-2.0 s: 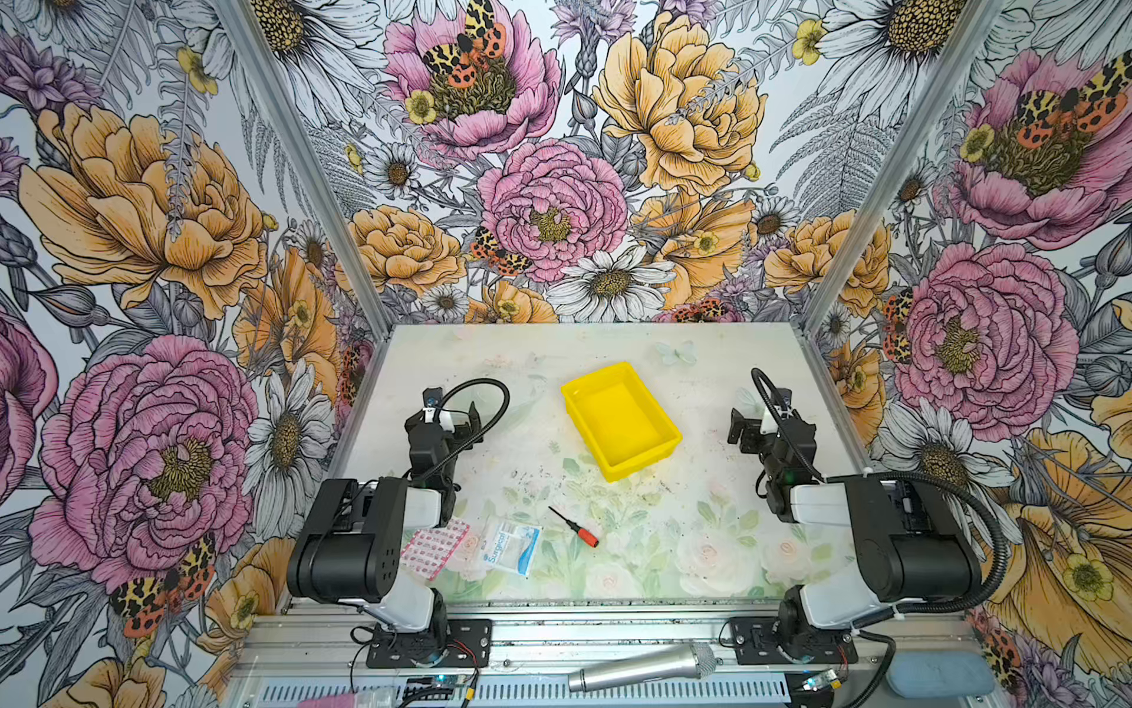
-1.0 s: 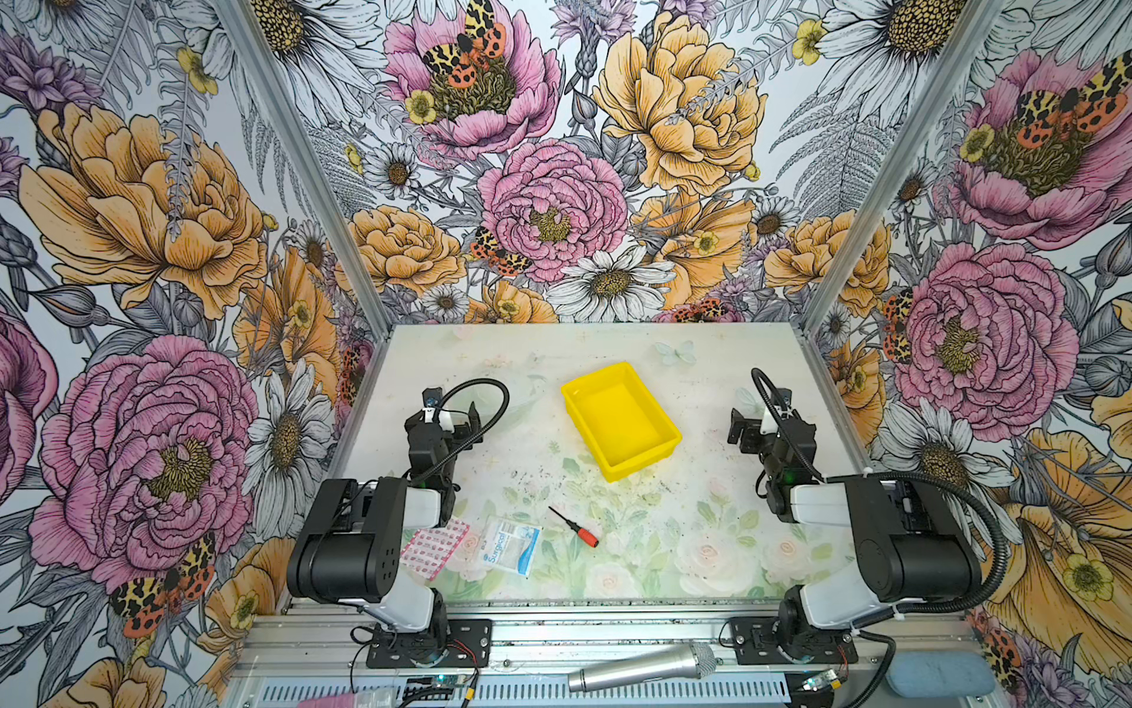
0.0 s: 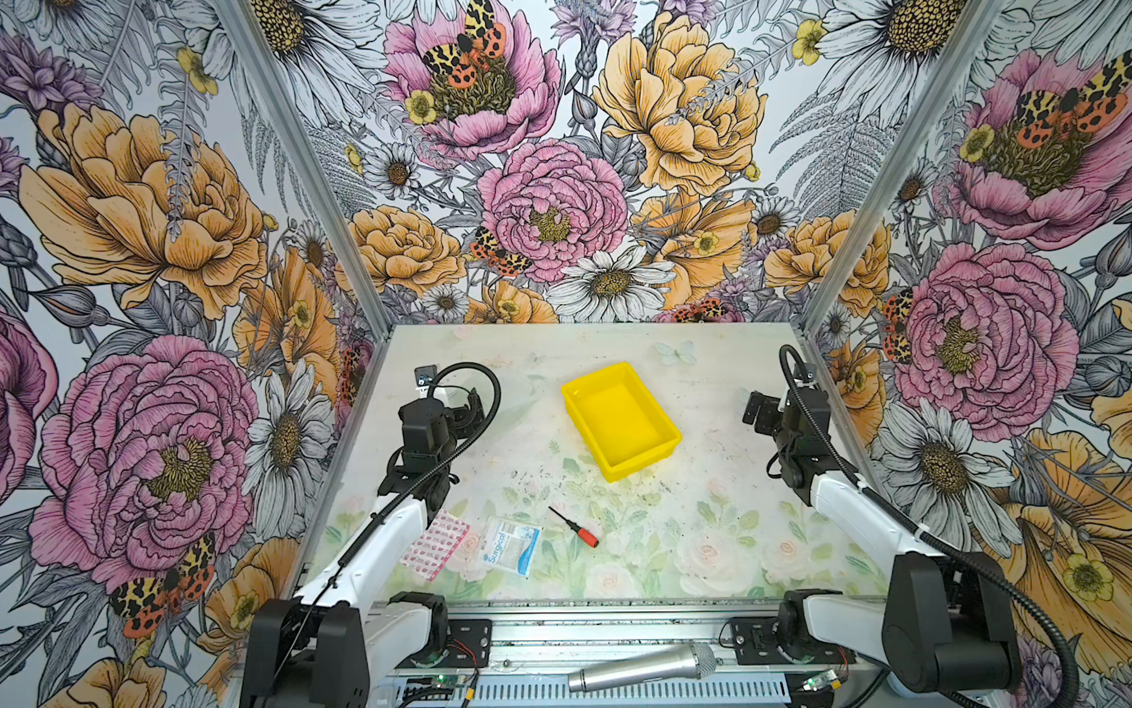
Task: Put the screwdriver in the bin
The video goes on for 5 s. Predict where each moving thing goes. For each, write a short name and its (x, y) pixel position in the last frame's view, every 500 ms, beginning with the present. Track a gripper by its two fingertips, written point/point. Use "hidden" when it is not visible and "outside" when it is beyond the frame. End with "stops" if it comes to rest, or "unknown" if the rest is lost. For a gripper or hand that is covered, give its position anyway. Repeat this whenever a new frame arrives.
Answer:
red-handled screwdriver: (575, 527) (575, 527) (575, 527) (575, 527) (575, 527) (575, 527) (575, 531) (570, 523) (562, 492) (561, 448) (580, 406)
left gripper: (439, 393)/(476, 393) (476, 404)/(509, 410) (527, 455)/(557, 472) (551, 509)/(582, 502) (562, 534)/(594, 518) (566, 540)/(594, 526) (570, 538)/(585, 529) (566, 527)/(577, 523) (557, 497)/(569, 494) (555, 453)/(568, 449) (575, 412)/(587, 408)
right gripper: (752, 396)/(787, 396) (727, 407)/(760, 403) (700, 425)/(733, 420) (691, 437)/(723, 431) (691, 441)/(723, 434) (693, 439)/(725, 434) (699, 437)/(730, 432) (700, 434)/(732, 429) (700, 419)/(732, 416) (699, 404)/(731, 401) (702, 400)/(734, 399)

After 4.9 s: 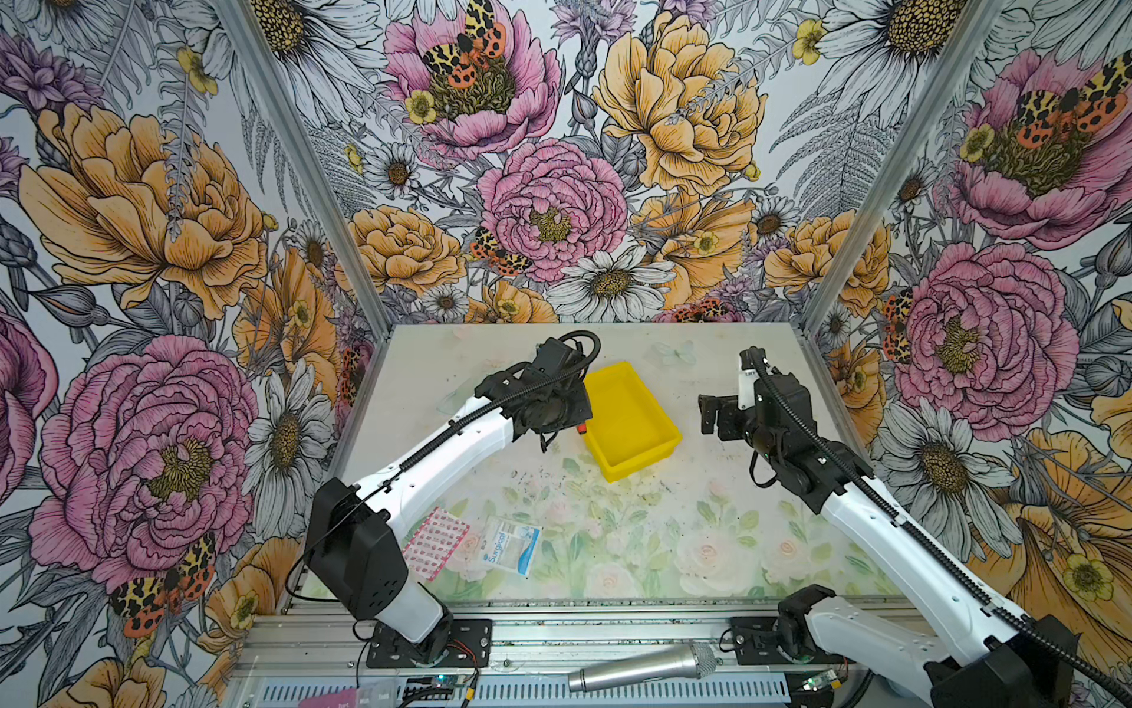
red-handled screwdriver: (575, 412) (600, 382) (623, 381) (624, 400) (623, 418) (623, 427) (632, 427) stops
left gripper: (570, 418)/(582, 414) (594, 388)/(607, 384) (617, 386)/(630, 382) (619, 404)/(631, 401) (617, 422)/(630, 418) (617, 428)/(630, 425) (614, 427)/(636, 422) (608, 415)/(642, 411) (580, 427)/(614, 427) (494, 436)/(528, 442) (451, 446)/(486, 450)
right gripper: (700, 400)/(732, 398) (709, 400)/(743, 400) (713, 402)/(746, 404) (714, 403)/(748, 405) (714, 404)/(748, 405) (713, 404)/(747, 405) (716, 404)/(749, 405) (721, 401)/(754, 402) (727, 397)/(761, 399) (744, 412)/(778, 412) (757, 441)/(792, 441)

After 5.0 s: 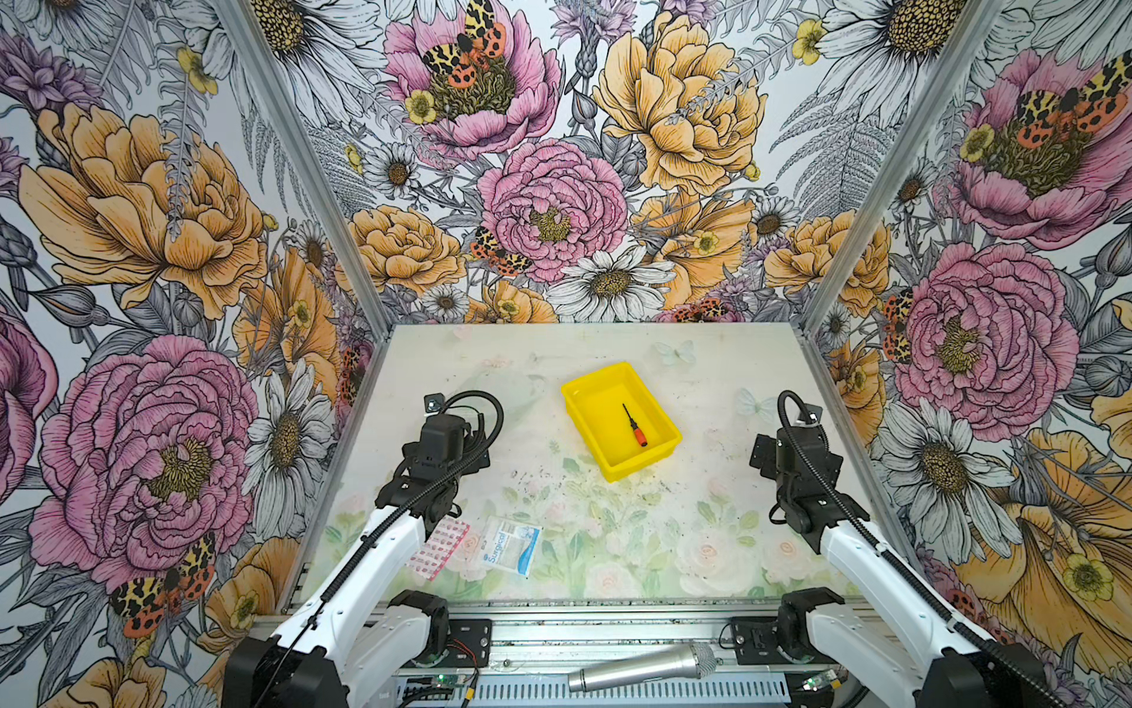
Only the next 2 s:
left gripper: (451, 446)/(486, 450) (428, 448)/(465, 448) (435, 414)/(472, 412) stops
right gripper: (757, 441)/(792, 441) (750, 446)/(785, 444) (743, 412)/(778, 411) (736, 416)/(771, 412) (730, 412)/(766, 409)

